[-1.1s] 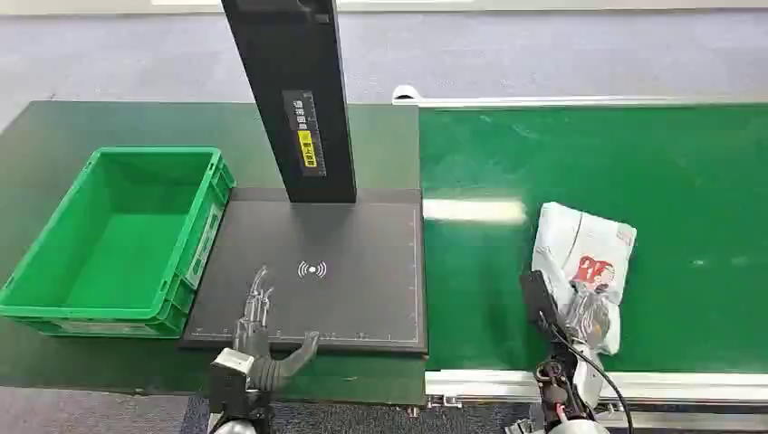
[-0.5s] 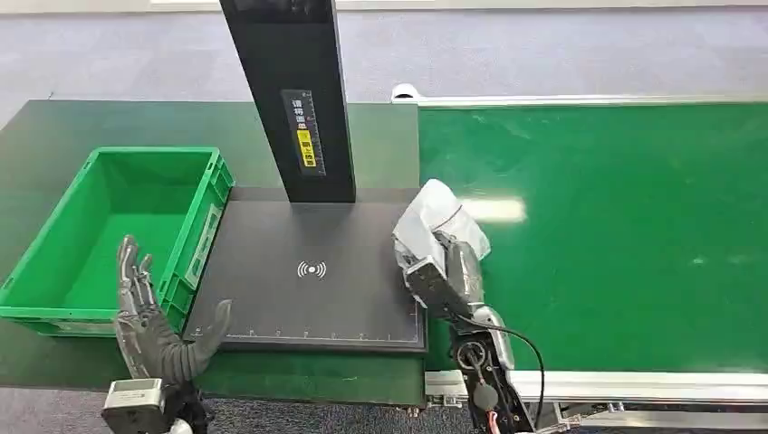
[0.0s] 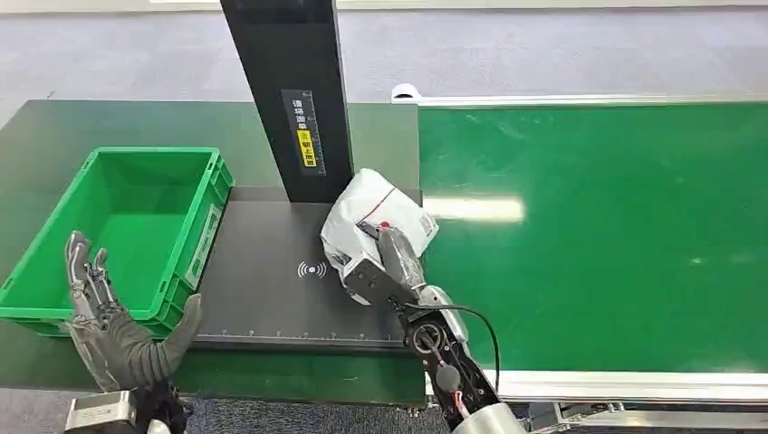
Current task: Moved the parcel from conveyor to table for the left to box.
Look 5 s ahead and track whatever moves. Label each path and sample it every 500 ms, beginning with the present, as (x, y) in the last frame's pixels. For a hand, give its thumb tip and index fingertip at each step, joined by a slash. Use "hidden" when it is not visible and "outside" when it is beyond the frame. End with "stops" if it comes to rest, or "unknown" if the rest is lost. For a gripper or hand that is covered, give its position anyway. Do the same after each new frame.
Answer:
white plastic parcel with red print: (377, 234) (358, 245) (342, 260) (345, 259) (363, 256) (379, 252) (388, 252) (344, 273) (206, 241) (136, 246) (128, 251)
left robot hand: (196, 296)/(76, 233) (202, 293)/(89, 227) (237, 292)/(149, 220) (289, 287)/(232, 221) (346, 276)/(299, 230) (364, 285)/(343, 246) (364, 283)/(348, 257) (279, 282)/(283, 240) (143, 287)/(125, 220) (104, 276)/(71, 227) (102, 264)/(51, 224)
right robot hand: (350, 263)/(364, 225) (303, 276)/(318, 221) (283, 301)/(291, 206) (322, 286)/(329, 169) (426, 268)/(475, 134) (470, 270)/(537, 134) (488, 272)/(557, 141) (511, 281)/(580, 162) (521, 290)/(590, 178) (510, 283)/(571, 180) (507, 280)/(567, 182)

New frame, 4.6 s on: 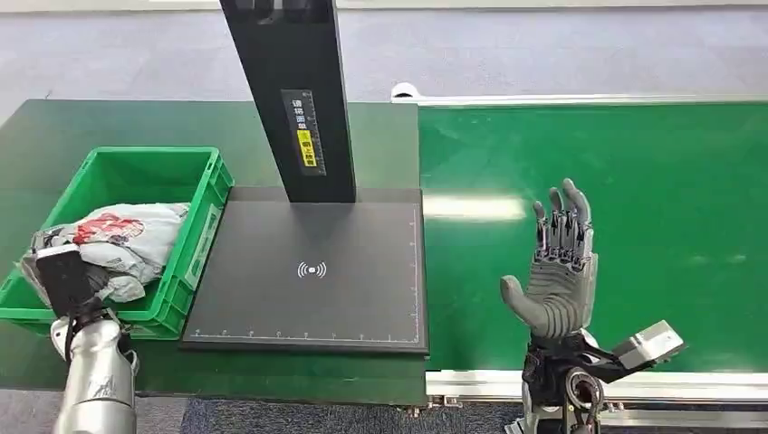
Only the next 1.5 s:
left robot hand: (102, 273)/(66, 230) (102, 261)/(48, 222) (102, 249)/(29, 214) (102, 237)/(11, 206)

